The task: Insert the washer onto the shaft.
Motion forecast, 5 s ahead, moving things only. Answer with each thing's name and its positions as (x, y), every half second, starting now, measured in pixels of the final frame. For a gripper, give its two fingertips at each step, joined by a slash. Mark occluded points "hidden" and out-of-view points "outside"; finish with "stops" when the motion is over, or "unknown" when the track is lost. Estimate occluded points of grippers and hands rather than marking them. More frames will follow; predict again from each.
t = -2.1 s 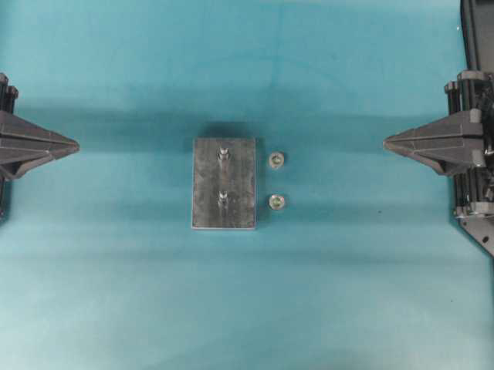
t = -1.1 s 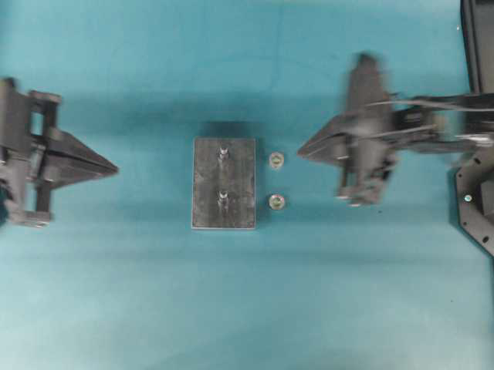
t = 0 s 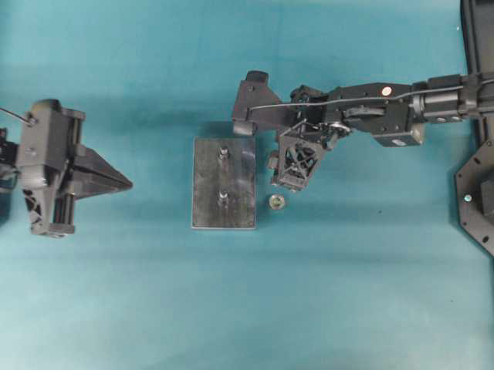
robot's right gripper: (274, 163)/(282, 133) (275, 167)/(283, 137) (276, 165)/(281, 145) (272, 157)/(276, 143) (241, 137)/(244, 122) (226, 149)/(228, 134) (225, 151)/(228, 136) (224, 154)/(228, 132) (224, 151)/(230, 114) (260, 160)/(265, 120) (291, 198)/(299, 160)

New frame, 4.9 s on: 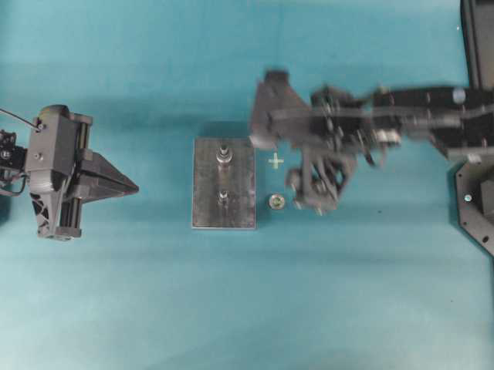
robot's right gripper: (291, 187)/(298, 148) (285, 218)/(292, 182) (274, 220)/(281, 186) (277, 207)/(281, 190) (276, 202)/(279, 187) (249, 182)/(253, 166) (225, 187)/(228, 170) (222, 191)/(225, 175) (224, 195)/(227, 178) (224, 194)/(227, 178) (230, 200)/(235, 171)

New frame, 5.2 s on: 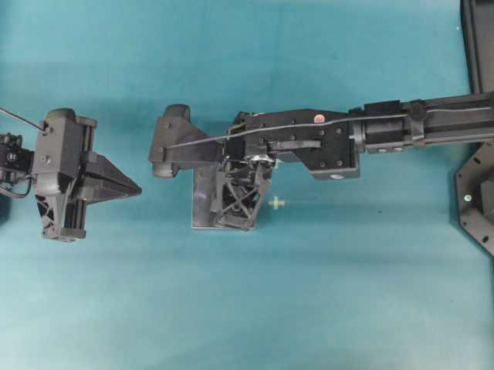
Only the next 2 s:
robot's left gripper: (142, 185)/(142, 187) (142, 188)/(141, 190) (139, 189)/(139, 191) (138, 188)/(137, 191) (122, 181)/(121, 184)
robot's right gripper: (231, 202)/(238, 163) (227, 190)/(235, 149) (246, 172)/(249, 153) (269, 161)/(269, 161) (298, 162)/(298, 162)

